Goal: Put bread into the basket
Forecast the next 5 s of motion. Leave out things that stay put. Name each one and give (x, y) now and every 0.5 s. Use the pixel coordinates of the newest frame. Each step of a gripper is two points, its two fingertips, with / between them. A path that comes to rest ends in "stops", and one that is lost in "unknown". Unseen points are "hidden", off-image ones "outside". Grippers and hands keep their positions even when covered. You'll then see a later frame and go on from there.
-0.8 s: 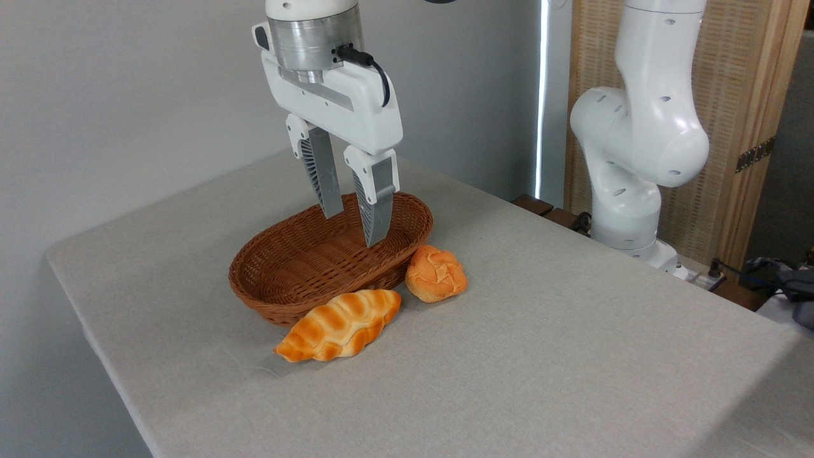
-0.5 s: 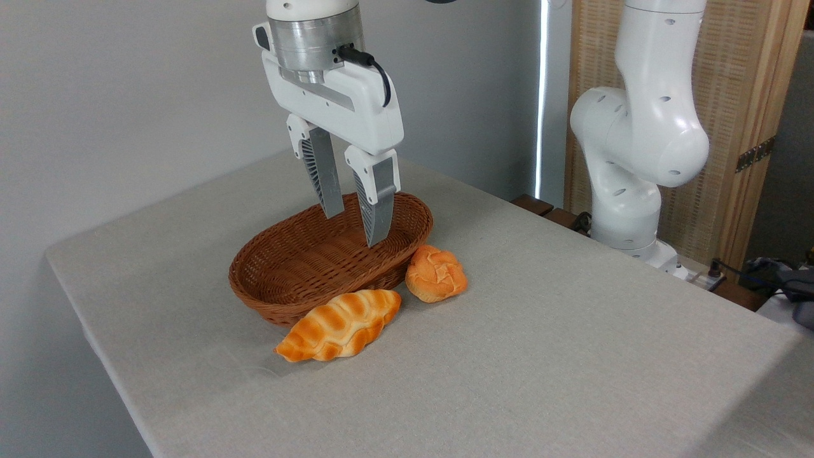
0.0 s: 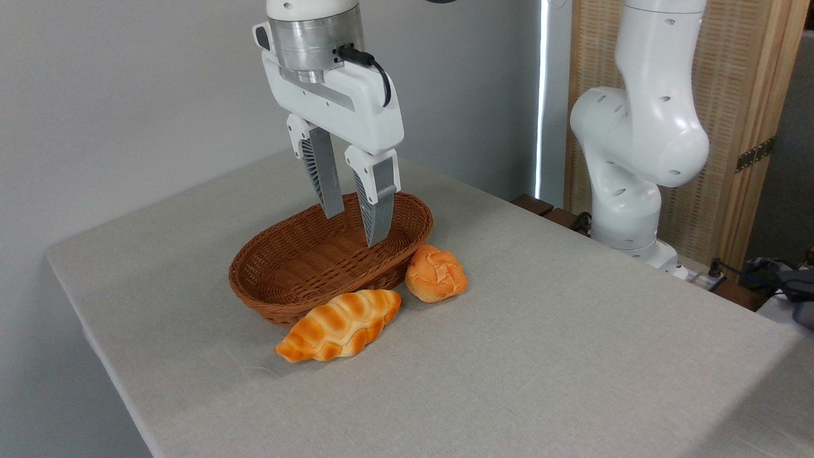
white gripper with grey fingers: (336, 215)/(378, 243) (323, 235)/(363, 264) (309, 255)/(347, 284) (295, 279)/(329, 309) (277, 310)/(306, 340) (267, 331)/(292, 362) (273, 337)/(297, 370) (288, 336)/(314, 370) (294, 339)/(315, 362) (298, 343)/(313, 357) (298, 343)/(309, 355)

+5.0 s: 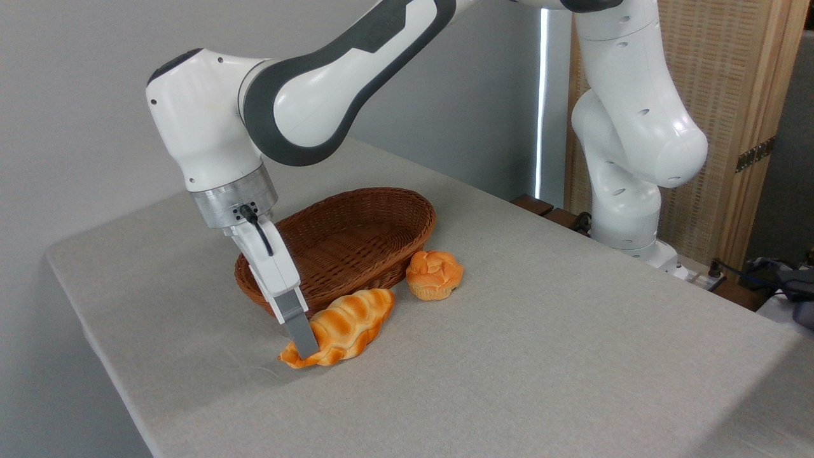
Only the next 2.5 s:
long striped croissant: (338, 328) (336, 318) (338, 247) (343, 275) stops
white gripper with grey fingers: (298, 343)/(309, 355) (296, 329)/(312, 340) (300, 260)/(315, 270) (293, 251)/(313, 266) (296, 261)/(323, 276) (304, 251)/(350, 279)

